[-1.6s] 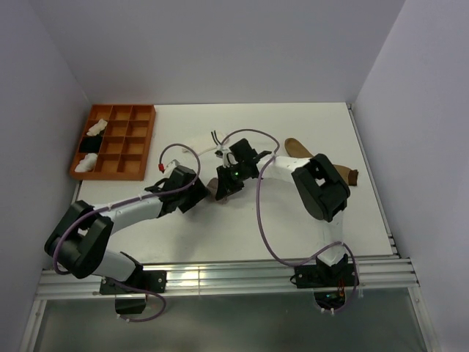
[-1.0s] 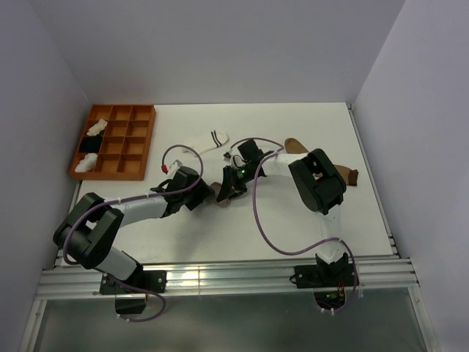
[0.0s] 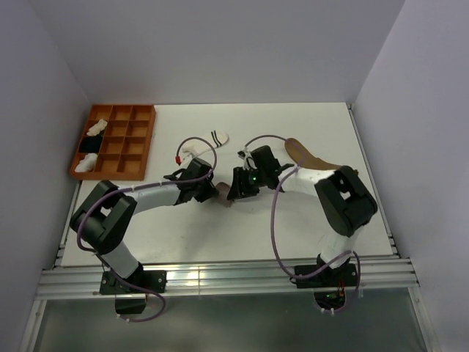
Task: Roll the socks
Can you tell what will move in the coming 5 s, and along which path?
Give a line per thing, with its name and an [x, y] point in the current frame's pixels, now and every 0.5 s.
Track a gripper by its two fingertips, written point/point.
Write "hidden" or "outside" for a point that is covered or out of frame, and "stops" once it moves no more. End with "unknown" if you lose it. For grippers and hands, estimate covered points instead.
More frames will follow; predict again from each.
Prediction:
robot's left gripper: [212, 195]/[217, 192] [212, 195]/[217, 192] [212, 195]/[217, 192] [213, 194]/[218, 191] [213, 194]/[218, 191] [212, 194]/[217, 191] [202, 195]/[218, 186] [189, 192]/[204, 181] [201, 200]/[215, 191] [208, 198]/[219, 190] [214, 194]/[218, 191]
robot's right gripper: [228, 198]/[234, 197] [219, 203]/[227, 197] [218, 206]/[226, 199] [218, 205]/[226, 197] [220, 203]/[228, 194] [222, 201]/[225, 198] [224, 197]/[224, 197] [223, 194]/[224, 194] [222, 196]/[223, 196] stops

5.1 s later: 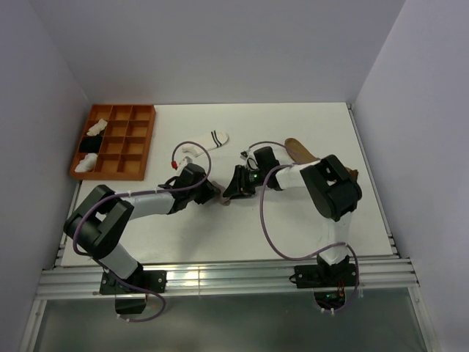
taupe rolled sock: [221, 194] [219, 192] hidden hidden hidden [218, 192] [218, 193] [217, 193] [215, 190] [193, 182] [138, 148]
robot's left gripper: [215, 194]/[218, 191] [215, 193]/[219, 191] [215, 193]/[219, 191] [215, 192]/[219, 189] [211, 194]/[219, 187] [209, 194]/[220, 184] [210, 193]/[219, 184] [212, 191]/[217, 186] [213, 188]/[216, 186] [189, 172]/[192, 170] [129, 140]/[132, 138]
robot's right gripper: [224, 196]/[229, 198] [221, 200]/[233, 193] [219, 202]/[230, 193] [219, 200]/[228, 193] [224, 196]/[224, 196] [220, 197]/[220, 197] [219, 198]/[219, 198] [219, 198]/[219, 198] [223, 196]/[232, 194] [252, 178]/[270, 174] [277, 168]/[302, 167]

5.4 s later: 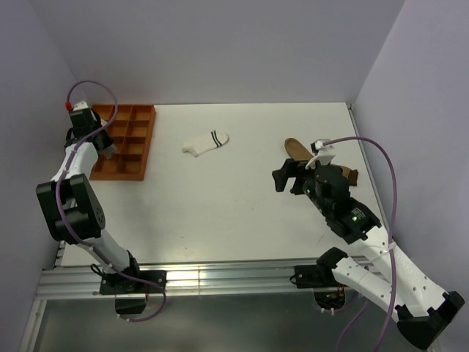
taupe rolled sock: [108, 150] [109, 159] [110, 165] [109, 163] [109, 162] [106, 161] hidden hidden hidden hidden hidden
long brown sock: [319, 166] [319, 166] [319, 166] [319, 166] [319, 166] [319, 166] [319, 166] [319, 166] [315, 165] [290, 174] [288, 175]
robot's left gripper: [103, 142]/[107, 141] [101, 158]/[104, 156] [105, 162]/[108, 159] [108, 164]/[111, 162] [106, 164]/[111, 160] [97, 163]/[111, 150] [96, 162]/[109, 147] [128, 167]/[145, 159] [136, 168]/[154, 161] stops
robot's right gripper: [274, 171]/[299, 170] [272, 173]/[296, 171] [272, 174]/[296, 172] [272, 175]/[296, 172] [271, 175]/[295, 173] [271, 173]/[295, 172] [274, 164]/[297, 169] [304, 159]/[321, 172] [318, 161]/[332, 174] [251, 179]/[267, 188] [282, 187]/[297, 193]

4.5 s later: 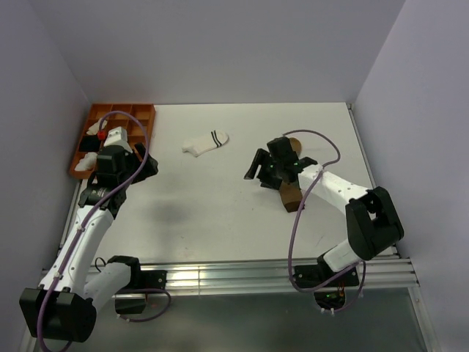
long brown sock: [288, 175] [288, 175] [274, 182] [268, 187] [259, 188] [256, 188] stops
robot's left gripper: [138, 168]/[156, 162] [138, 168]/[156, 162] [138, 169]/[156, 162] [138, 169]/[156, 163] [138, 170]/[156, 163] [137, 170]/[155, 163] [137, 170]/[155, 163] [138, 171]/[155, 164] [139, 171]/[156, 164] [162, 183]/[177, 175] [192, 198]/[205, 190]
robot's right gripper: [247, 177]/[263, 184] [286, 191]/[299, 196] [249, 204]/[258, 207] [239, 196]/[248, 196] [236, 206]/[243, 205] [223, 209]/[235, 203] [223, 217]/[232, 209] [223, 220]/[228, 214] [228, 215]/[228, 215] [229, 214]/[229, 214] [226, 210]/[226, 210]

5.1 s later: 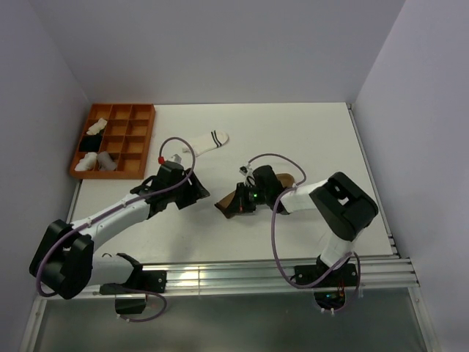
robot's left gripper: [196, 200]/[208, 193] [202, 208]/[211, 204] [210, 211]/[217, 208] [215, 208]/[222, 205] [217, 206]/[221, 204] [219, 205]/[223, 203] stops
robot's right gripper: [226, 212]/[226, 212] [229, 213]/[229, 213] [229, 213]/[229, 213] [228, 213]/[228, 213] [228, 213]/[228, 213] [230, 209]/[237, 210] [231, 208]/[232, 208] [233, 208]/[234, 208] [233, 209]/[236, 207] [229, 213]/[232, 211] [229, 213]/[233, 210]

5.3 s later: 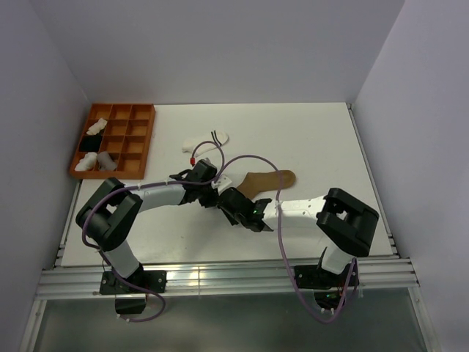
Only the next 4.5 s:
robot's left gripper: [220, 204]/[224, 202] [218, 203]/[223, 201] [217, 202]/[222, 200] [206, 204]/[216, 199] [203, 203]/[215, 197] [211, 208]/[221, 203] [218, 204]/[224, 201] [222, 203]/[223, 202] stops

